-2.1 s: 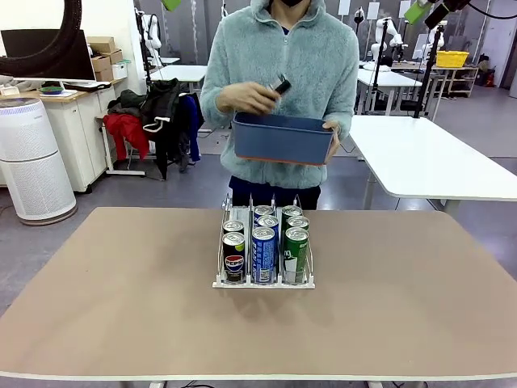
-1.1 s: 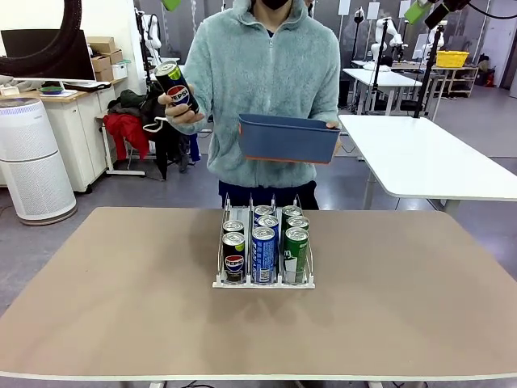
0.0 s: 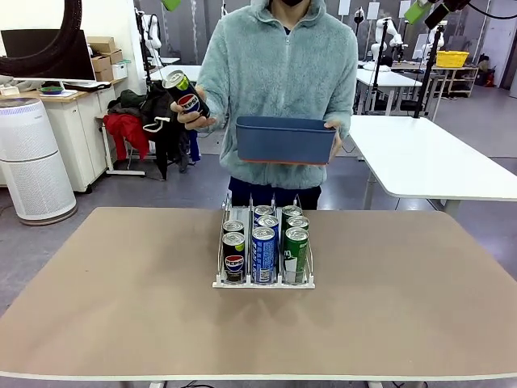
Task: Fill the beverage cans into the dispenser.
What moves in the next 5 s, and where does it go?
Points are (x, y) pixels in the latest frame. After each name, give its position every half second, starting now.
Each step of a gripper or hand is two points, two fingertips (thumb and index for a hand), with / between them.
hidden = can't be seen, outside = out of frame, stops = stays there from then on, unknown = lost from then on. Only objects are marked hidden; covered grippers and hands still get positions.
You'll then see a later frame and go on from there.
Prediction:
robot's left gripper: (174, 7)/outside (173, 11)/outside (166, 24)/(143, 10) (169, 41)/(145, 26) (177, 59)/(151, 47) (183, 81)/(157, 71) (184, 87)/(158, 77) (185, 82)/(159, 72) (183, 91)/(158, 81) (184, 99)/(160, 89) (188, 102)/(163, 93)

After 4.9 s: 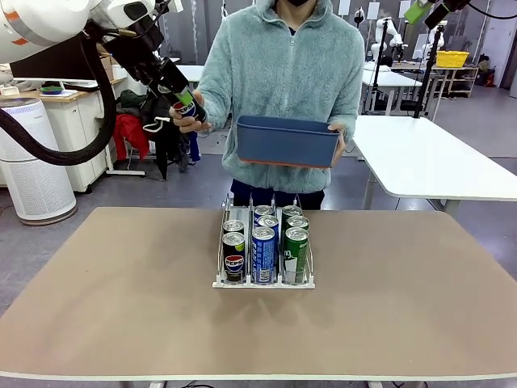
black Pepsi can: (183, 100) (183, 99) (183, 99) (187, 101) (183, 99) (184, 101) (184, 101) (185, 103) (185, 104) (185, 104) (196, 129)
blue plastic bin: (288, 142) (287, 140) (288, 140) (287, 140) (287, 140) (287, 140) (284, 138) (275, 138) (272, 138) (276, 138) (280, 138)
hand on the left: (196, 93)/(180, 116) (197, 92)/(181, 116) (197, 92)/(180, 116) (200, 92)/(185, 117) (197, 91)/(183, 116) (198, 93)/(183, 116) (198, 93)/(183, 116) (201, 84)/(168, 113) (209, 91)/(178, 123) (224, 121)/(229, 151) (229, 118)/(235, 150)
hand on the right: (329, 127)/(335, 156) (329, 125)/(334, 154) (329, 125)/(334, 154) (328, 125)/(334, 154) (327, 124)/(334, 154) (327, 124)/(334, 154) (325, 123)/(331, 152) (316, 123)/(323, 151) (312, 122)/(320, 150) (315, 120)/(325, 148) (322, 122)/(329, 150)
robot's left gripper: (187, 102)/(163, 93) (190, 100)/(166, 92) (189, 102)/(178, 98) (186, 100)/(183, 99) (187, 100)/(172, 94) (188, 100)/(173, 95) (188, 100)/(173, 95) (188, 100)/(173, 95) (188, 101)/(173, 95) (188, 101)/(173, 95) (201, 122)/(183, 117)

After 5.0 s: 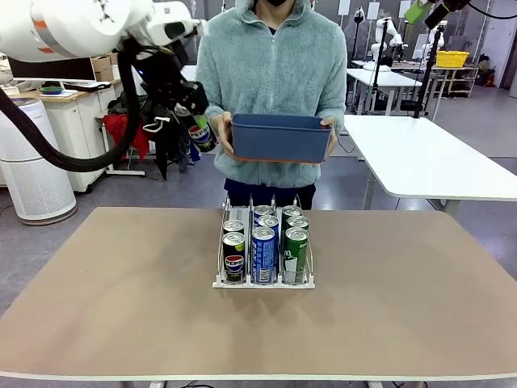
black Pepsi can: (196, 129) (215, 153) (217, 158) (226, 173) (242, 201) (246, 236) (229, 258) (225, 262) (221, 259) stops
blue plastic bin: (280, 138) (285, 139) stops
hand on the left: (229, 118)/(235, 150) (234, 116)/(239, 151) (237, 117)/(242, 152) stops
hand on the right: (322, 122)/(329, 150) (325, 124)/(332, 151) (328, 124)/(334, 152) (328, 124)/(334, 152) stops
robot's left gripper: (201, 122)/(183, 117) (224, 152)/(204, 147) (224, 154)/(205, 148) (233, 163)/(211, 157) (255, 201)/(232, 192) (257, 239)/(235, 228) (237, 258)/(216, 247) (233, 262)/(213, 251) (229, 261)/(210, 249) stops

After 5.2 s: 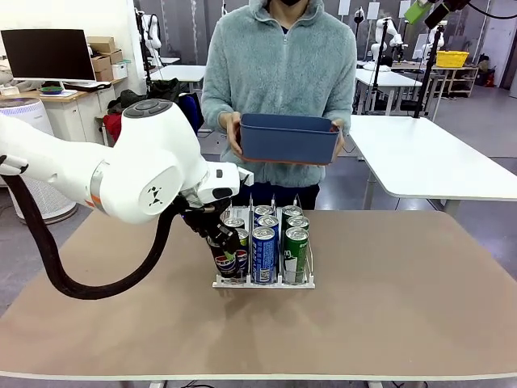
black Pepsi can: (224, 255) (230, 249) (235, 249) (234, 254) stops
black Pepsi can: (238, 253) (238, 246) stops
black Pepsi can: (234, 241) (235, 235) stops
robot's left gripper: (230, 254)/(214, 243) (234, 243)/(219, 233) (242, 248)/(227, 238) (240, 256)/(225, 246) (241, 256)/(226, 246) (245, 253)/(222, 239) (247, 242)/(220, 226) (248, 243)/(221, 226) (249, 242)/(222, 226) (245, 214)/(219, 198) (205, 148)/(182, 132)

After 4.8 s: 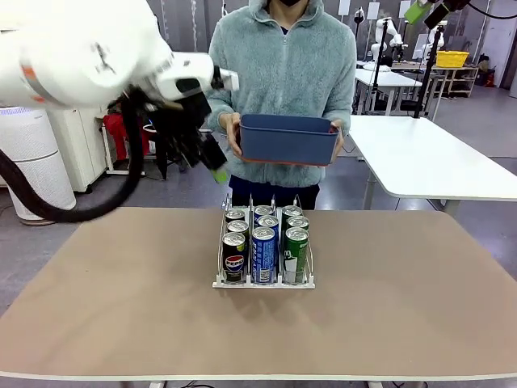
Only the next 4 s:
robot's left gripper: (220, 177)/(196, 161) (186, 98)/(167, 84) (186, 43)/(164, 29) (189, 29)/(164, 16) (189, 30)/(164, 17) (190, 26)/(165, 14) (171, 6)/(148, 0) stops

